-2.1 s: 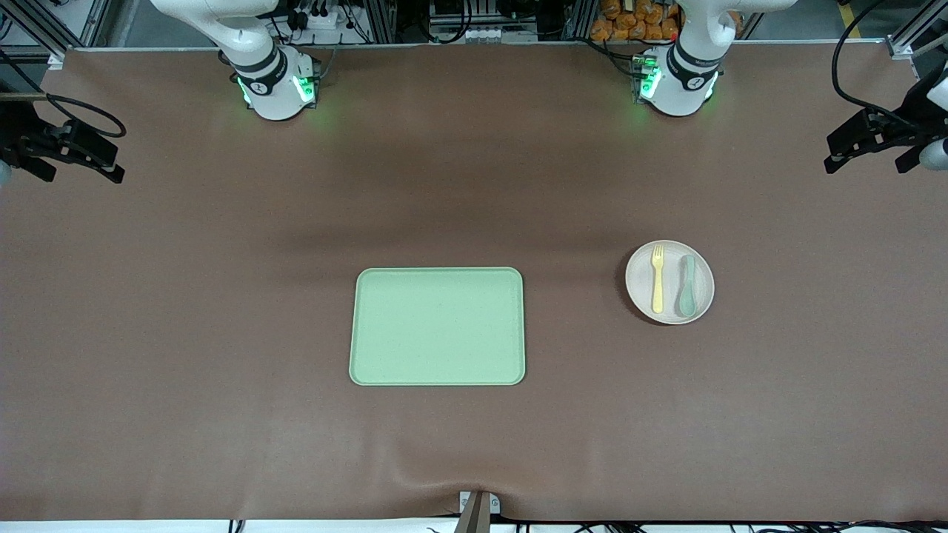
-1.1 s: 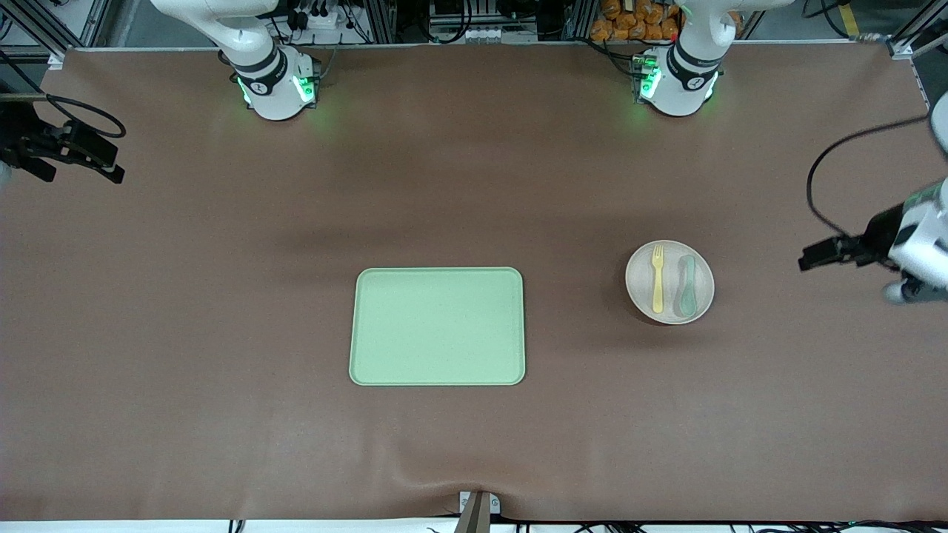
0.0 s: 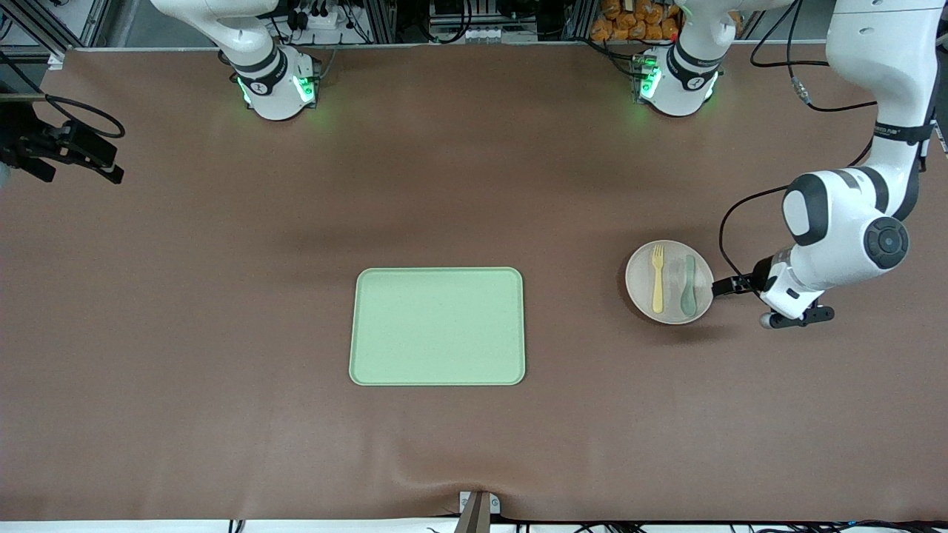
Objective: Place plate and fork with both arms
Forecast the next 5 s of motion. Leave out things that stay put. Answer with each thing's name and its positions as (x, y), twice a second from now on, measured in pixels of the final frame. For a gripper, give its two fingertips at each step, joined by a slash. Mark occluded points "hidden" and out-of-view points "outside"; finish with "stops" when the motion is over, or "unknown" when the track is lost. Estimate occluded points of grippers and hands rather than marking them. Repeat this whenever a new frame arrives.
round beige plate: (670, 281) (670, 281) (670, 281) (670, 282) (669, 285) (663, 290) (637, 299) (592, 305) (529, 311) (489, 317) (480, 320)
yellow fork: (658, 278) (658, 278) (658, 278) (658, 279) (658, 282) (653, 287) (626, 296) (582, 302) (519, 308) (481, 315) (472, 317)
pale green spoon: (687, 286) (687, 286) (687, 286) (688, 286) (689, 288) (684, 292) (657, 301) (614, 309) (552, 315) (511, 322) (500, 323)
robot's left gripper: (715, 292)/(752, 286) (709, 284)/(741, 282) (704, 285)/(725, 283) (703, 284)/(714, 284) (705, 284)/(708, 284) (703, 286)/(705, 286) (678, 297)/(680, 297) (644, 306)/(646, 306) (567, 309)/(569, 309) (532, 317)/(534, 317) (520, 316)/(522, 316)
robot's right gripper: (55, 176)/(118, 178) (55, 176)/(118, 178) (55, 176)/(118, 178) (55, 176)/(118, 178) (55, 176)/(118, 178) (55, 176)/(118, 178) (55, 176)/(118, 178) (56, 177)/(119, 179) (67, 185)/(129, 186) (82, 190)/(142, 190) (120, 203)/(178, 201)

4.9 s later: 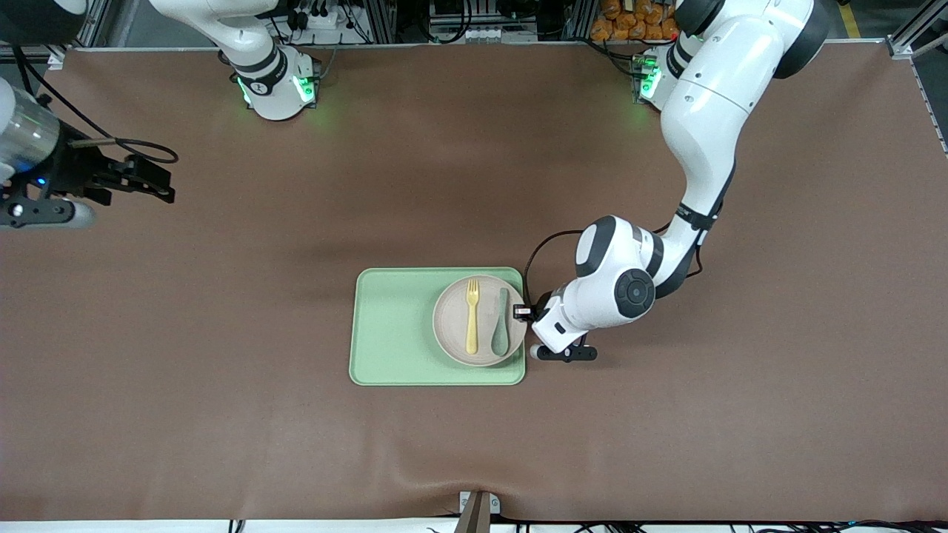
robot's left gripper: (521, 317)/(522, 317) (517, 315)/(519, 315) (507, 317)/(524, 317) (535, 334)/(575, 333) (643, 324)/(692, 321) (723, 284)/(777, 278) (767, 259)/(824, 252) (789, 241)/(848, 232) (789, 234)/(849, 225) (797, 215)/(860, 206) (796, 223)/(859, 215)
robot's right gripper: (112, 199)/(171, 197) (147, 218)/(203, 213) (198, 238)/(249, 231) (260, 261)/(312, 252) (352, 292)/(400, 287) (411, 310)/(455, 305) (430, 317)/(466, 313) (434, 319)/(464, 318) (446, 314)/(473, 312) (452, 313)/(475, 312) (454, 312)/(475, 311)

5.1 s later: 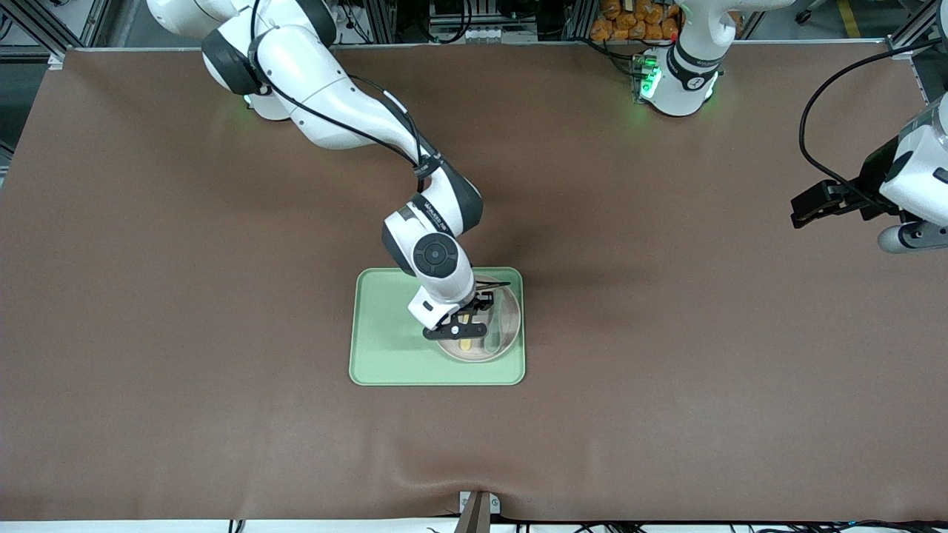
yellow fork: (467, 314) (466, 317) (460, 320) (418, 336) (399, 337) (395, 332) stops
robot's right gripper: (456, 312)/(473, 311) (462, 313)/(465, 313) (459, 317)/(462, 318) (414, 339)/(417, 339) (399, 332)/(402, 332) (393, 324)/(395, 324) (391, 322)/(400, 321) (378, 324)/(404, 322) (329, 325)/(364, 319) (243, 303)/(283, 295) (167, 253)/(215, 247)

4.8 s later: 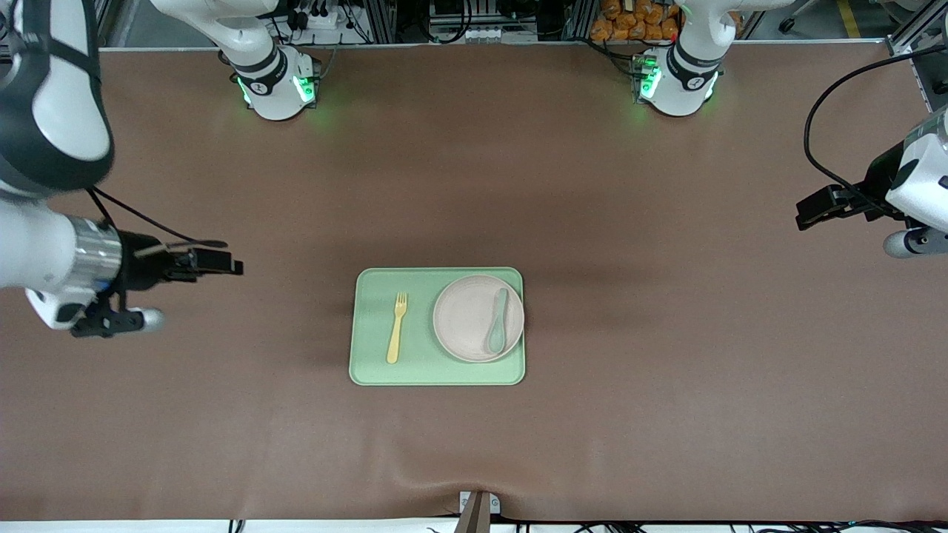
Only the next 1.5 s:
robot's right gripper: (197, 276)/(241, 269) (115, 201)/(172, 197) (115, 170)/(173, 168) (80, 169)/(143, 170)

